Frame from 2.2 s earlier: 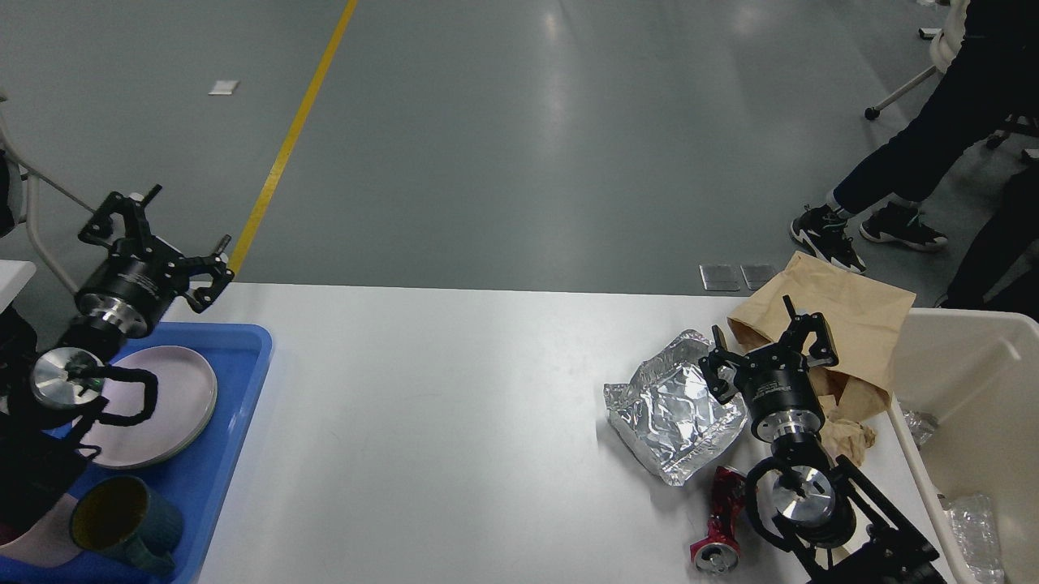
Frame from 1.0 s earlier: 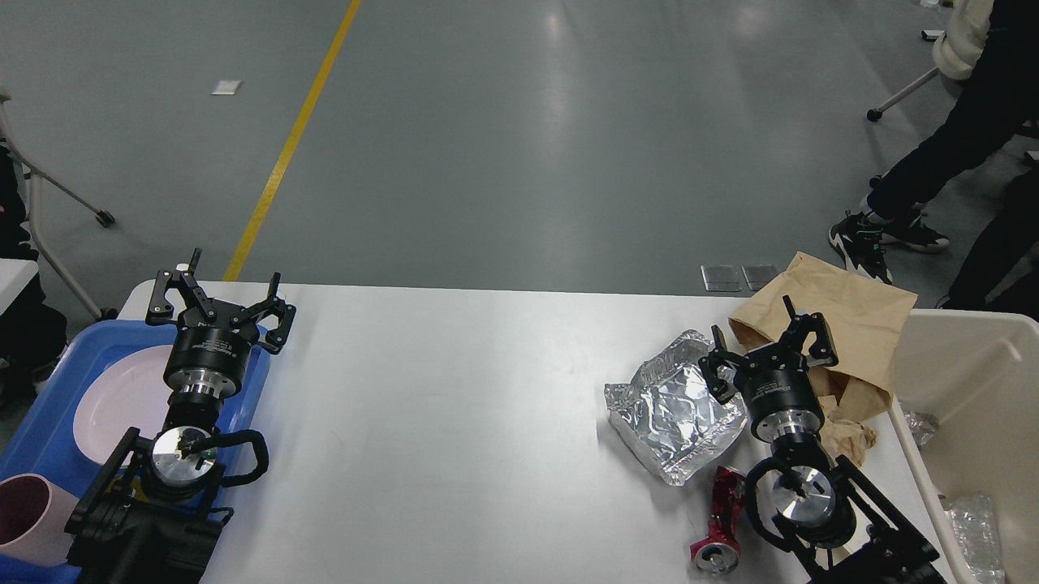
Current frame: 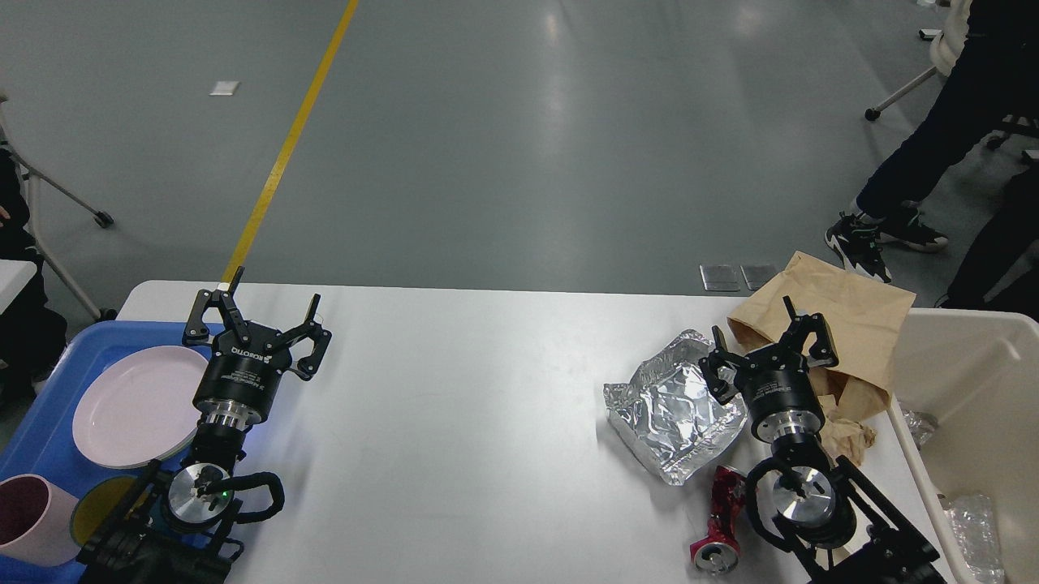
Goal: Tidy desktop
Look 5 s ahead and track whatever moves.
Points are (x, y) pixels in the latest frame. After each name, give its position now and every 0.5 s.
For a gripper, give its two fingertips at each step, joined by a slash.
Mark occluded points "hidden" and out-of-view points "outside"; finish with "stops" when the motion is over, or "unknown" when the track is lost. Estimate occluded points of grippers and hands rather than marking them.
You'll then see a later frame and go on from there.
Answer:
robot's right gripper: (787, 298)/(723, 324) (787, 297)/(723, 324) (787, 297)/(723, 324) (787, 297)/(723, 324) (859, 219)/(783, 244) (914, 248)/(841, 279) (886, 248)/(816, 282) (889, 215)/(827, 262) (872, 190)/(871, 258) (788, 260)/(860, 285) (795, 351)/(897, 361)

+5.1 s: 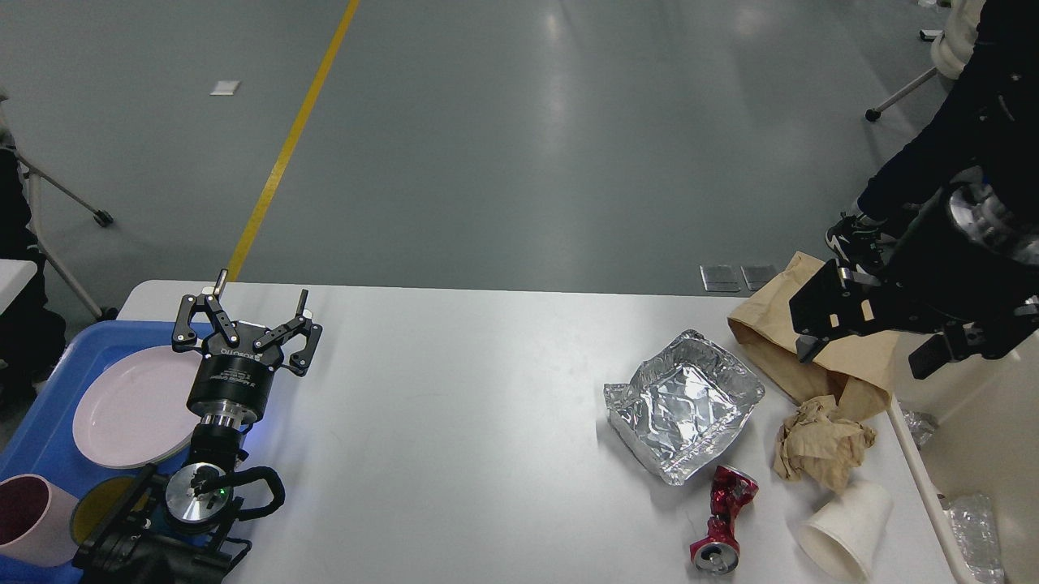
brown paper bag: (821, 331) (821, 331) (821, 331) (821, 332) (821, 334) (820, 335) (832, 333) (852, 323) (895, 291) (955, 338) (987, 405)
robot's right gripper: (797, 355)/(900, 368) (817, 384)/(912, 409) (912, 336)/(988, 377) (872, 304)/(931, 340) (842, 332)/(896, 367) (842, 365)/(875, 387) (862, 393)/(862, 393) (865, 374)/(865, 374) (931, 325)/(931, 325) outside outside

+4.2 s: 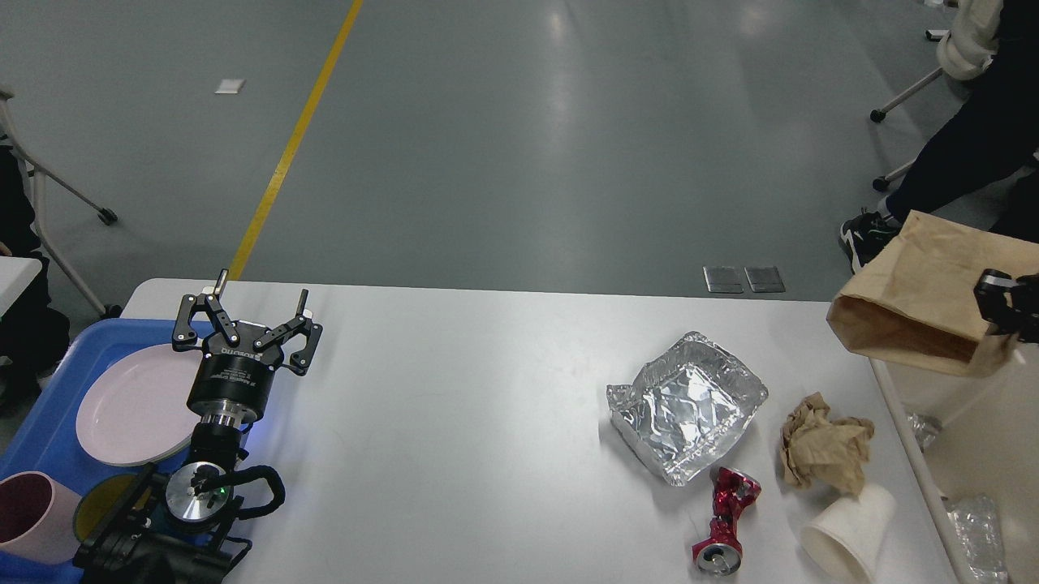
brown paper bag: (933, 294) (965, 360) (997, 426) (1001, 487) (998, 511) (996, 535) stops
robot's right gripper: (982, 329)/(982, 329) outside outside outside (1017, 516)/outside (1030, 467)/outside (959, 376)/outside (805, 362)/(897, 373) (783, 349)/(882, 366) (789, 331)/(885, 351) (782, 397)/(867, 423)

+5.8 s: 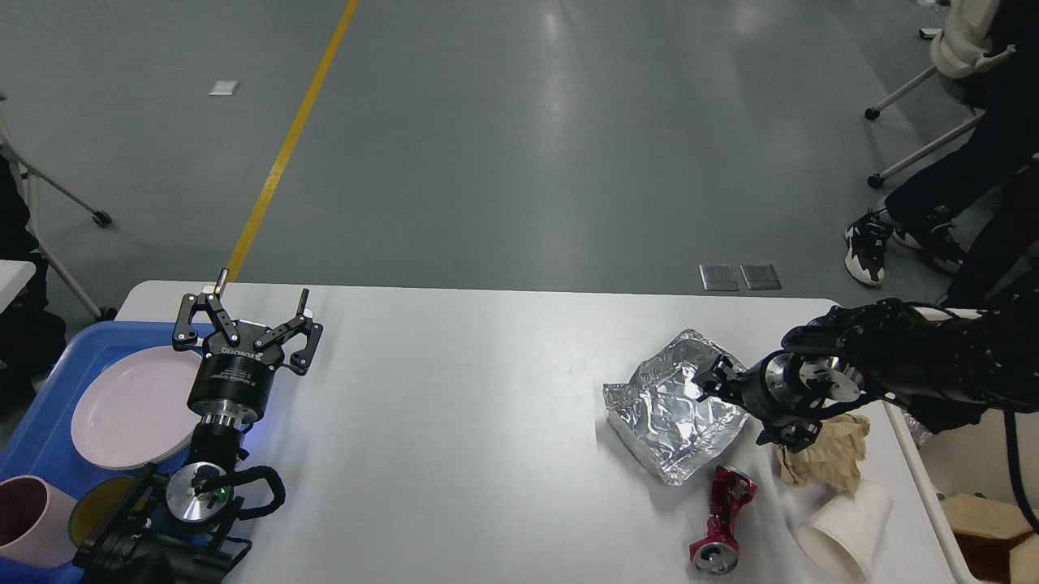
aluminum foil tray: (683, 407) (683, 407) (687, 419) (685, 406) (709, 348) (830, 326) (941, 361) (1011, 441) (994, 469) (992, 488) (984, 493)
robot's right gripper: (701, 396)/(753, 434) (712, 440)/(731, 451) (717, 455)/(717, 455) (718, 442)/(718, 442) (754, 366)/(754, 366) (878, 352)/(878, 352) outside outside outside (1036, 480)/outside outside

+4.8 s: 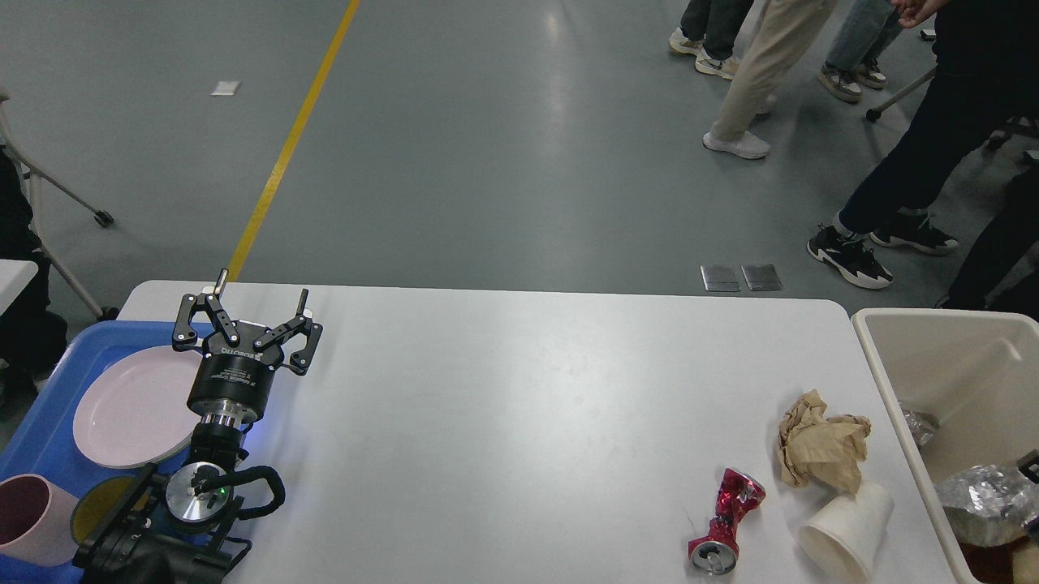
aluminum foil tray: (990, 503) (971, 471) stops
white paper cup: (846, 530) (846, 530) (846, 530) (846, 530) (846, 530) (846, 530) (846, 530) (847, 543) (867, 536) (930, 500) hidden
robot's right gripper: outside outside (928, 353)/(1021, 378) (831, 380)/(937, 393) (817, 387)/(916, 406) (838, 478)/(921, 514) (810, 517)/(880, 556) (834, 549)/(834, 549) (835, 548)/(835, 548) (907, 498)/(907, 498) (983, 446)/(983, 446)

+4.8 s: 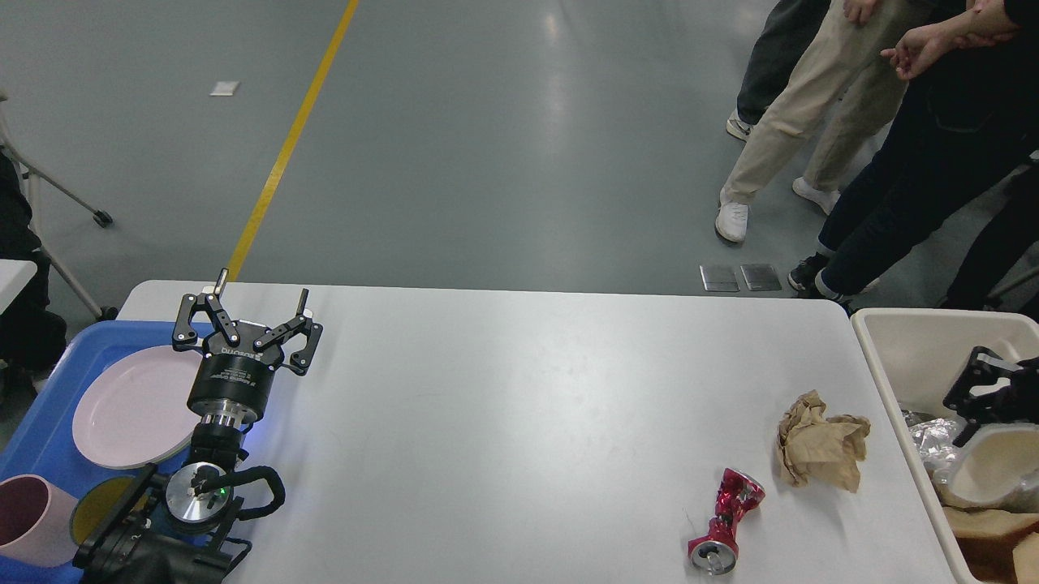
robot's right gripper: (966, 453)/(966, 453) outside outside (1036, 525)/(1036, 525) (1006, 483)/outside (1006, 476)/outside (957, 408)/(1018, 457) (915, 355)/(999, 385) (797, 350)/(893, 361) (754, 364)/(845, 383) (791, 378)/(868, 398)

